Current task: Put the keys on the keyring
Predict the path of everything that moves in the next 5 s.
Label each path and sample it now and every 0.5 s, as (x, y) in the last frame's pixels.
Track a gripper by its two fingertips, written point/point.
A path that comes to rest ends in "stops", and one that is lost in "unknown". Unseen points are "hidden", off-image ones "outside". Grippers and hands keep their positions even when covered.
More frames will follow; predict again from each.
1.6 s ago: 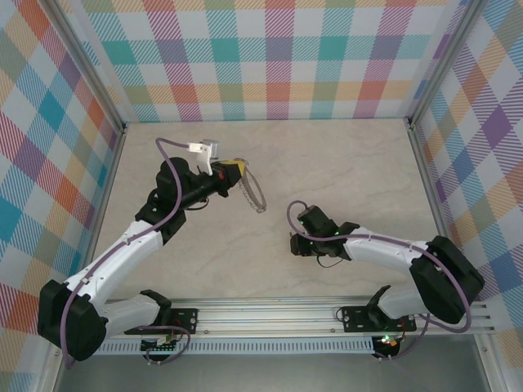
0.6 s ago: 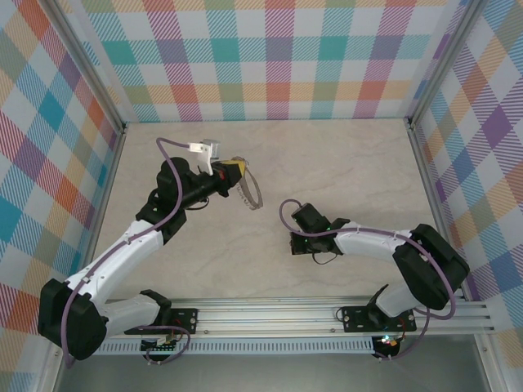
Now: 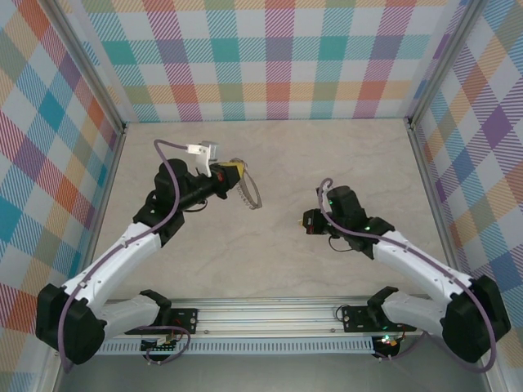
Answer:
large metal keyring: (248, 184) (267, 199) (286, 215) (287, 212) (289, 211) (294, 218) (294, 216) (291, 212) (293, 220) (295, 211) (291, 208)
yellow-headed key: (301, 223) (303, 218) (304, 214) (308, 203) (305, 198) (302, 197) (298, 196) (303, 198) (303, 200) (299, 203) (297, 199)
robot's left gripper: (241, 165)/(241, 166) (258, 178)/(258, 178) (284, 188)/(284, 188) (289, 193)/(289, 193) (292, 191)/(292, 191) stops
robot's right gripper: (303, 218)/(304, 218) (305, 209)/(305, 209) (304, 209)/(304, 208) (309, 196)/(310, 195) (306, 190)/(307, 190) (303, 188)/(303, 188) (298, 187)/(298, 186) (301, 188)/(301, 188) (302, 191)/(302, 191) (297, 191)/(297, 191) (295, 187)/(296, 187)

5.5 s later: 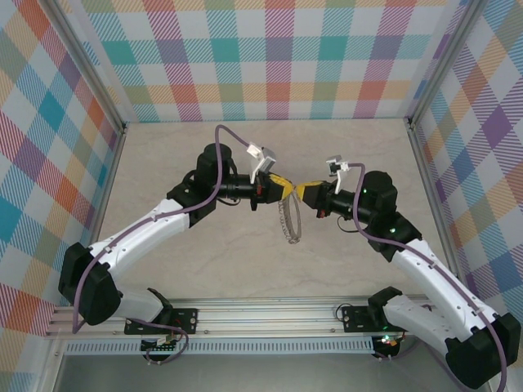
robot's left gripper: (292, 189)/(292, 189) (292, 191)/(292, 191) (293, 188)/(293, 188) (294, 187)/(294, 187) (295, 187)/(295, 188) (295, 186)/(295, 186) (269, 154)/(290, 171) (232, 155)/(263, 162) (227, 165)/(257, 165) (216, 166)/(246, 157) (240, 156)/(268, 145)
robot's right gripper: (298, 187)/(299, 187) (298, 190)/(298, 190) (307, 193)/(311, 189) (310, 184)/(311, 181) (298, 189)/(299, 185) (297, 187)/(297, 187) (301, 187)/(301, 187) (302, 187)/(302, 187) (302, 186)/(302, 186) (302, 185)/(302, 185) (300, 180)/(300, 180)

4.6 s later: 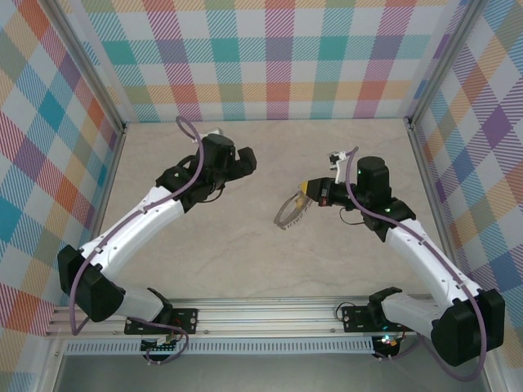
large metal keyring: (293, 209) (293, 205) (293, 201) (297, 198) (293, 197) (290, 196) stops
yellow-headed key: (300, 202) (300, 197) (300, 193) (302, 188) (299, 187) (295, 185) stops
robot's left gripper: (216, 166)/(246, 156) (243, 153)/(270, 142) (250, 170)/(274, 165) (275, 168)/(282, 168) (284, 167)/(286, 168) (285, 167)/(287, 167) (286, 166)/(287, 166) (287, 167)/(288, 168) (288, 168)/(289, 169) (291, 170)/(292, 170) (287, 168)/(289, 169)
robot's right gripper: (302, 186)/(302, 186) (299, 180)/(300, 180) (296, 176)/(297, 176) (305, 174)/(305, 173) (298, 175)/(299, 175) (297, 169)/(297, 169) stops

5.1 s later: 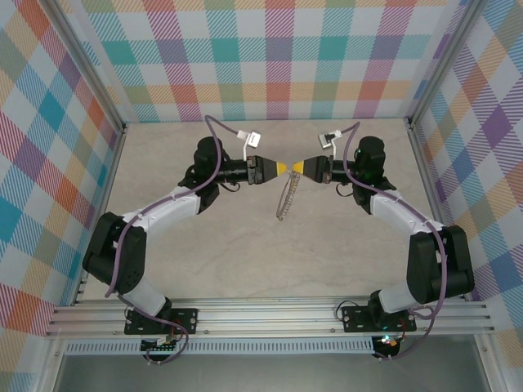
large metal keyring: (288, 195) (288, 195) (288, 194) (286, 194) (284, 194) (287, 193) (286, 188) stops
robot's right gripper: (294, 167)/(294, 167) (293, 168)/(293, 168) (292, 167)/(292, 167) (290, 168)/(290, 168) (289, 167)/(289, 167) (292, 161)/(292, 162) (298, 167)/(299, 169) (293, 175)/(293, 175) (291, 176)/(291, 176) (287, 182)/(288, 183) (304, 163)/(306, 164)

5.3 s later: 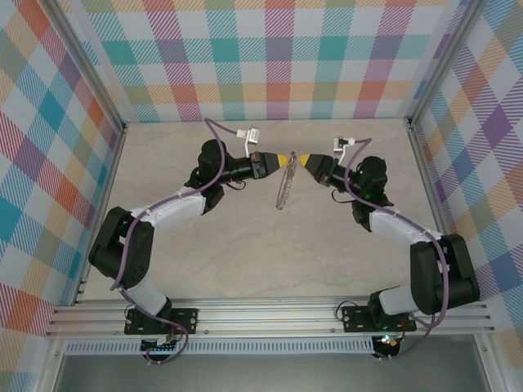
large metal keyring: (286, 181) (287, 179) (288, 179) (286, 181) (283, 182) (285, 180) (285, 180) (282, 180) (289, 177) (285, 181) (276, 186)
robot's left gripper: (287, 160)/(287, 160) (285, 158)/(285, 158) (285, 157)/(285, 157) (283, 159)/(283, 159) (283, 158)/(283, 158) (283, 158)/(283, 158) (283, 158)/(283, 158) (282, 157)/(282, 157) (263, 151)/(269, 149) (267, 157)/(270, 156) (274, 159)/(276, 158)
robot's right gripper: (299, 158)/(301, 160) (292, 157)/(293, 158) (288, 157)/(288, 158) (305, 152)/(306, 155) (294, 151)/(295, 153) (289, 153)/(290, 154) (288, 156)/(288, 157) (287, 157)/(287, 157) (291, 151)/(292, 151) (287, 157)/(287, 157) (280, 161)/(280, 161)

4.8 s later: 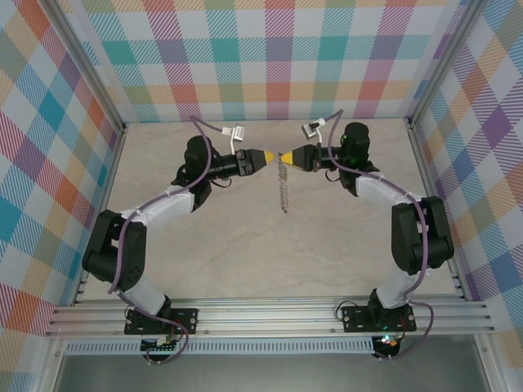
large metal keyring: (283, 183) (273, 185) (276, 183) (279, 182) (278, 182) (277, 181) (280, 182) (277, 181) (272, 180) (275, 180) (279, 173)
yellow-headed key: (284, 172) (282, 174) (283, 173) (282, 172) (283, 172) (284, 172) (282, 174) (278, 177) (275, 178) (284, 169) (282, 163)
robot's right gripper: (282, 159)/(282, 159) (279, 161)/(279, 161) (279, 160)/(279, 160) (279, 159)/(279, 160) (285, 166)/(286, 167) (286, 168)/(286, 170) (284, 171)/(284, 172) (280, 176)/(280, 176) (276, 176)/(276, 177) (299, 163)/(301, 164) (291, 147)/(292, 149)

